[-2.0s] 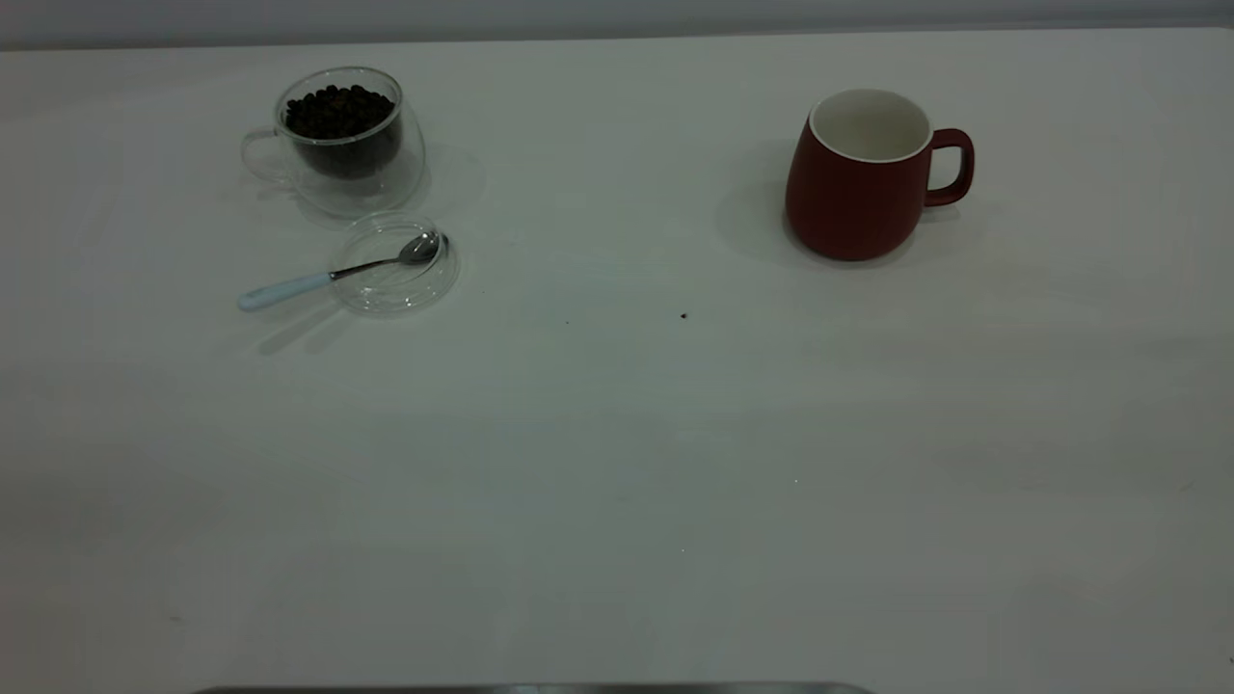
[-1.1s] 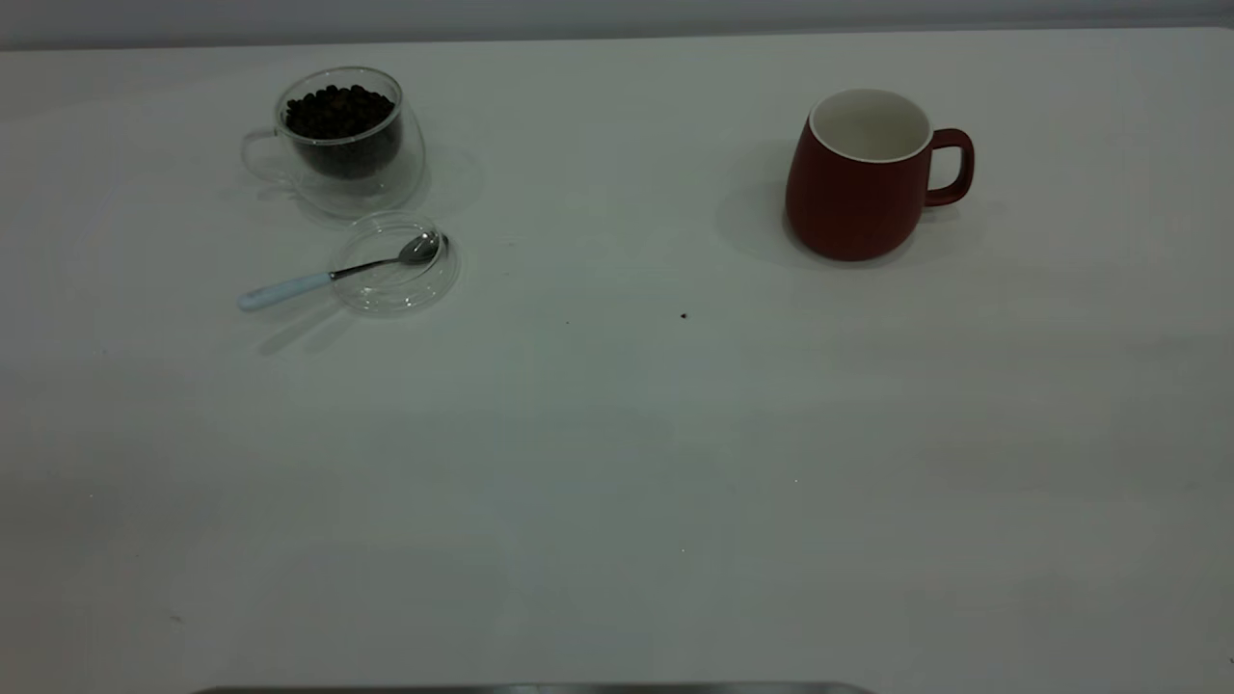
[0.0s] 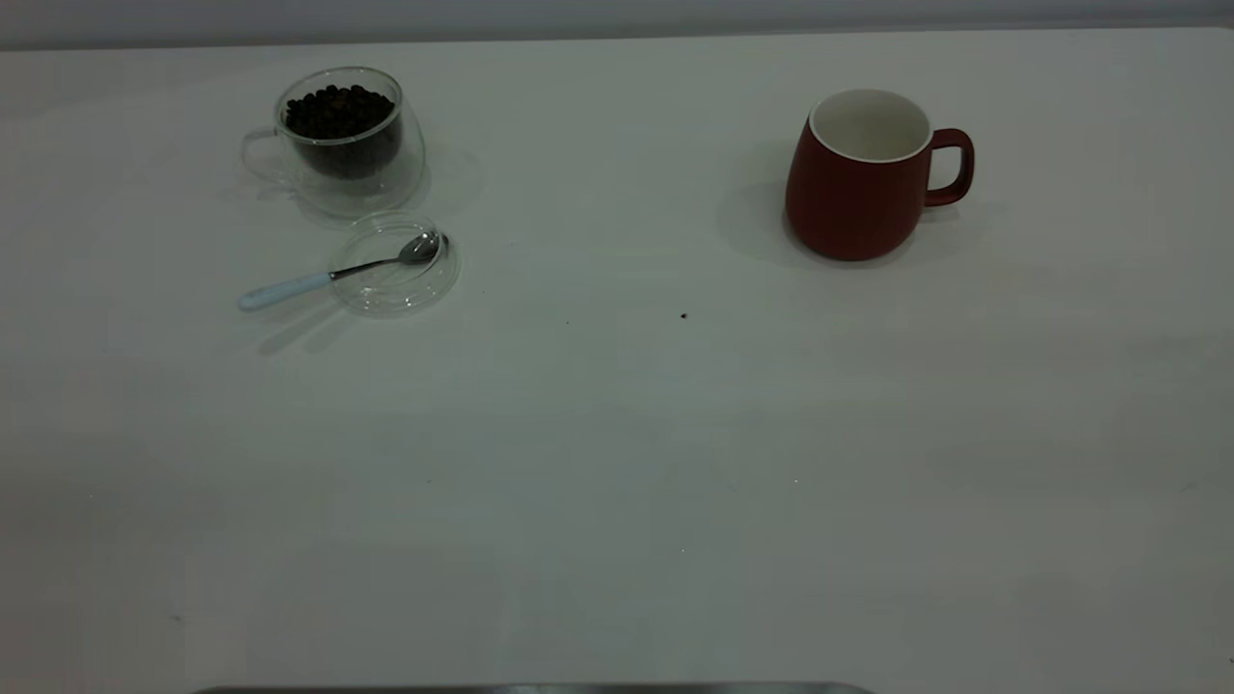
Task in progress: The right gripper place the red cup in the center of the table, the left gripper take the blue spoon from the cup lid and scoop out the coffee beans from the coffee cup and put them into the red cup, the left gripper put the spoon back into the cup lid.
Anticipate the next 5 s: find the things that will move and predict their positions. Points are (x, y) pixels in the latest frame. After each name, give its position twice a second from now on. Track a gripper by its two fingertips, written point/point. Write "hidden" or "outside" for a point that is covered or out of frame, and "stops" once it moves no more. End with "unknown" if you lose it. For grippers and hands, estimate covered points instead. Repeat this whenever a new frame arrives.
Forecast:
red mug with white interior: (872, 173) (872, 173) (872, 173) (872, 173) (872, 173) (872, 173) (858, 179) (765, 213) (675, 241) (670, 233) (670, 222)
robot's right gripper: outside outside outside outside outside (925, 77)/(987, 84) (880, 137)/(938, 143) (759, 185)/(814, 183) (658, 199)/(720, 199) (654, 191)/(718, 191) (652, 176)/(715, 177)

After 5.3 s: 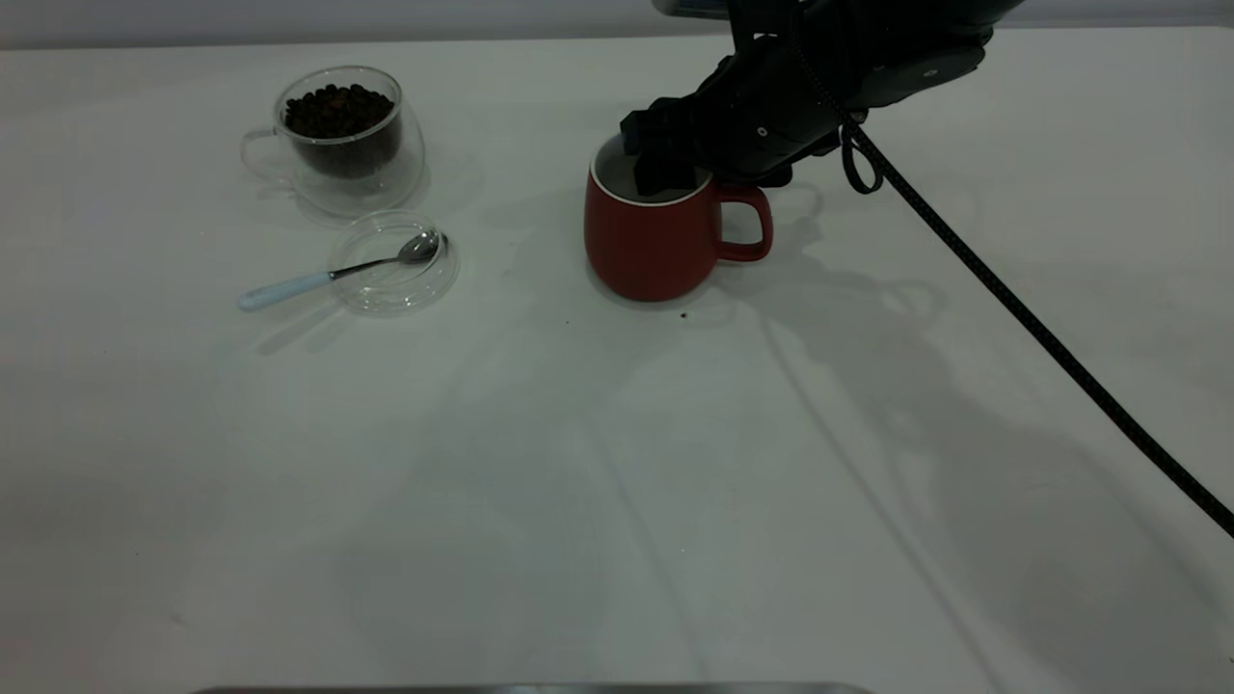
robot's right gripper: (645, 178)/(707, 178) (635, 130)/(695, 115) (607, 82)/(665, 60) (750, 5)/outside outside outside outside outside stops

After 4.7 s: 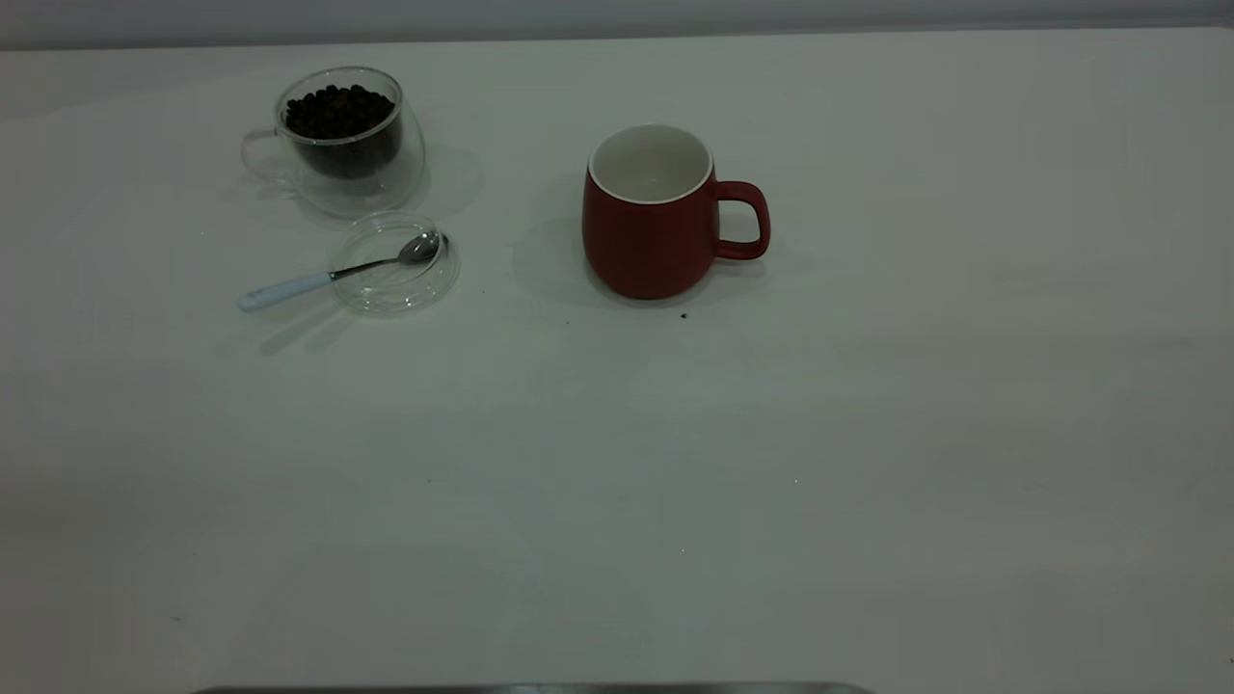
robot's left gripper: outside outside outside outside outside outside outside (100, 317)/(165, 278) (209, 287)/(255, 242) (104, 249)/(145, 186) (22, 329)/(71, 262)

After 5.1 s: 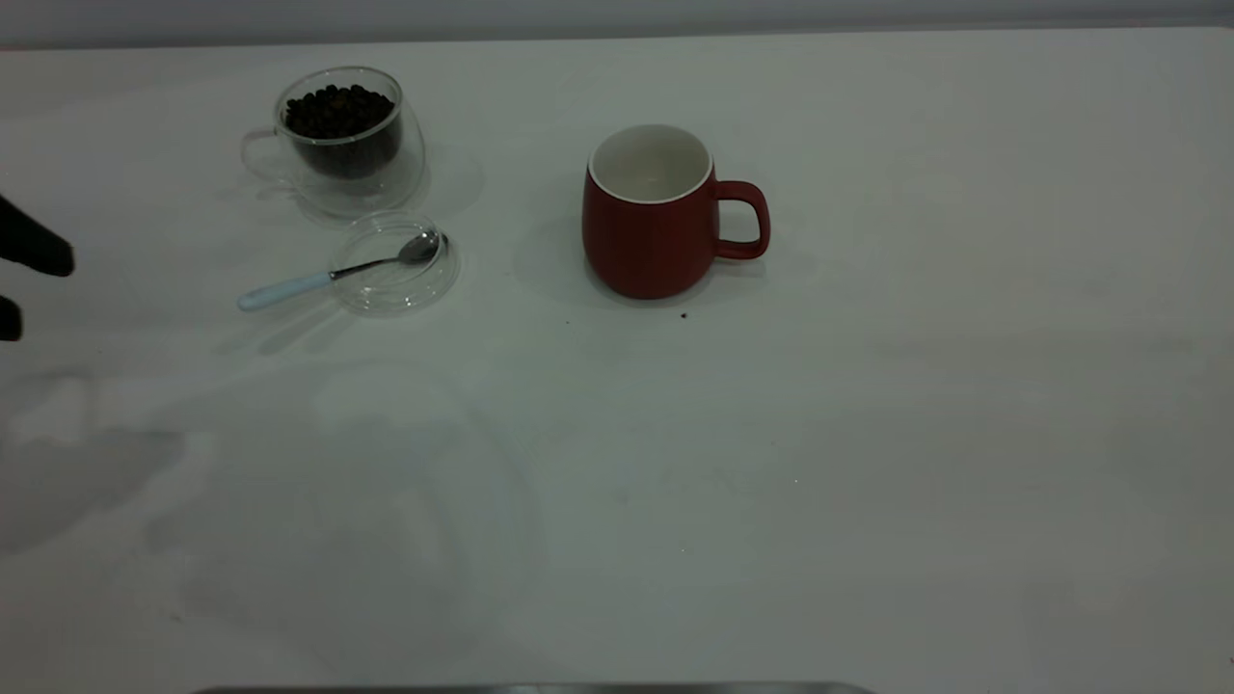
robot's left gripper: (9, 326)/(60, 261) (96, 325)/(147, 262) (190, 322)/(229, 254) (220, 363)/(256, 297) (218, 314)/(252, 250) (234, 316)/(270, 254) (252, 321)/(290, 261) (261, 331)/(300, 272) (278, 338)/(313, 278) (277, 326)/(312, 268) (284, 315)/(304, 281)

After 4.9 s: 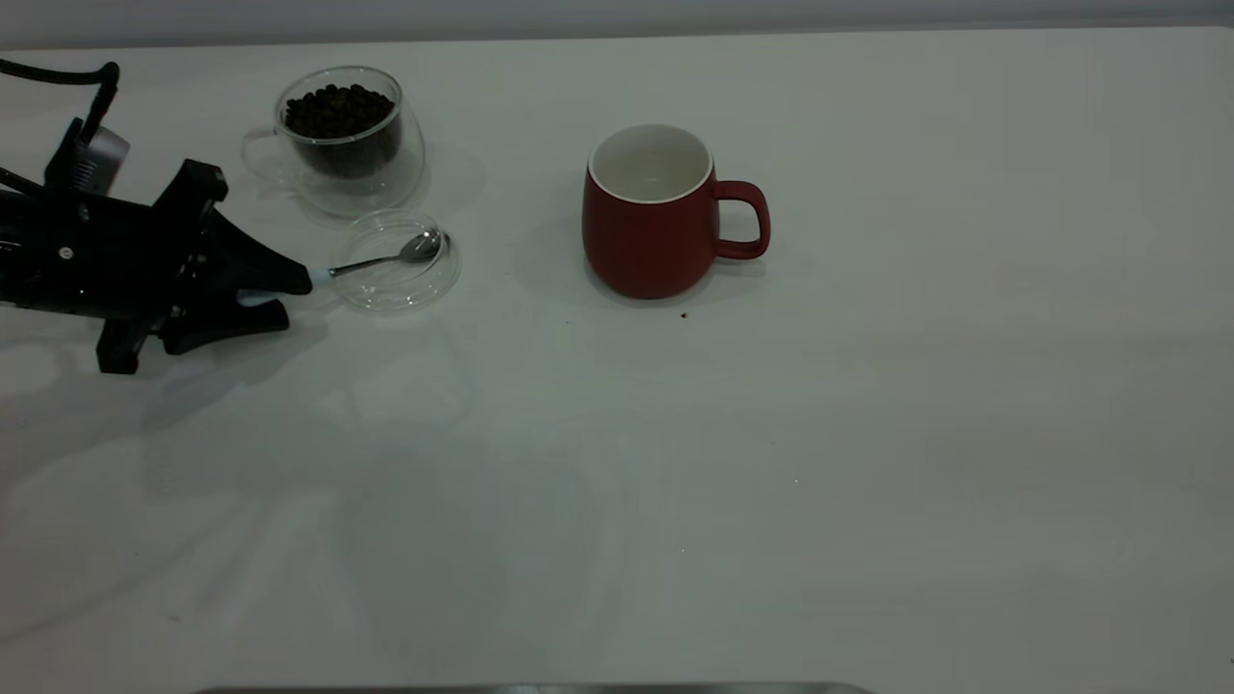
metal spoon with light blue handle: (341, 270) (345, 260) (349, 258) (353, 255) (324, 182) (212, 35) hidden (195, 62) (226, 98) (261, 113) (278, 133)
clear glass cup lid: (395, 262) (402, 259) (414, 263) (427, 268) stops
robot's left gripper: (283, 316)/(305, 279) (293, 301)/(303, 282) (302, 282)/(308, 266) (314, 301)/(320, 286) (254, 212)/(262, 198) (150, 32)/(160, 19) outside (124, 76)/(130, 63) (161, 124)/(168, 113) (208, 133)/(216, 123) (236, 164)/(243, 154)

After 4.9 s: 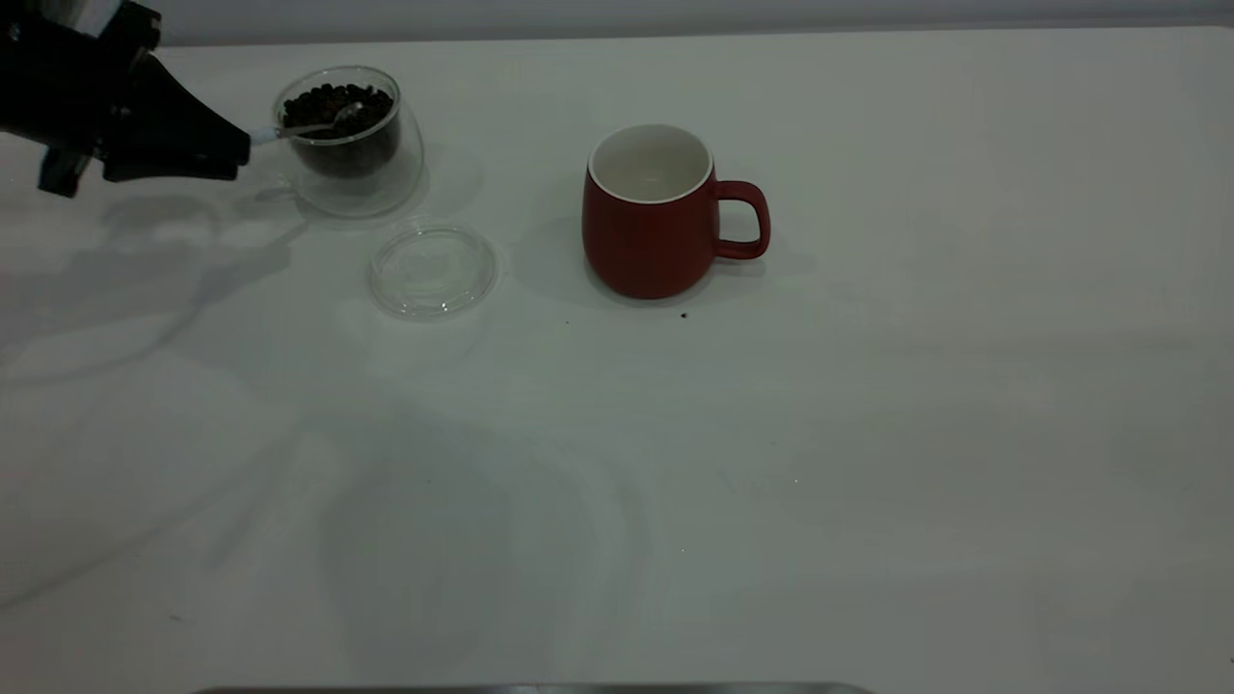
metal spoon with light blue handle: (278, 133) (281, 133) (266, 126) (262, 115) (268, 99) (244, 93) (220, 87) (231, 109) (235, 87) (287, 89) (420, 103)
robot's left gripper: (231, 161)/(239, 151) (240, 164)/(247, 152) (205, 158)/(211, 145) (207, 143)/(212, 130) (208, 130)/(211, 115) (165, 125)/(167, 109) (157, 120)/(159, 104) (167, 143)/(169, 127) (172, 122)/(172, 105) (224, 124)/(225, 107) (357, 134)/(360, 118)

